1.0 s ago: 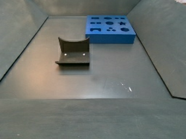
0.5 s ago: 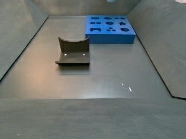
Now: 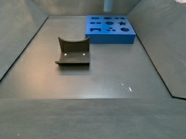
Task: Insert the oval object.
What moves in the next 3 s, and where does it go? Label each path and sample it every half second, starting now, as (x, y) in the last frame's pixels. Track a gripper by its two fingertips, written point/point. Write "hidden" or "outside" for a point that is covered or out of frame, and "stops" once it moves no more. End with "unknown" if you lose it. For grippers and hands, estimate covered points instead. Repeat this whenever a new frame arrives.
light blue oval peg: (108, 5) (108, 8) (108, 9) (109, 10) (109, 11) (107, 13) (107, 15)
robot gripper: outside (103, 5)/(113, 5) (103, 7)/(114, 7) (104, 9)/(114, 9) (104, 12)/(113, 12) (103, 15)/(112, 16) (102, 17)/(111, 17)

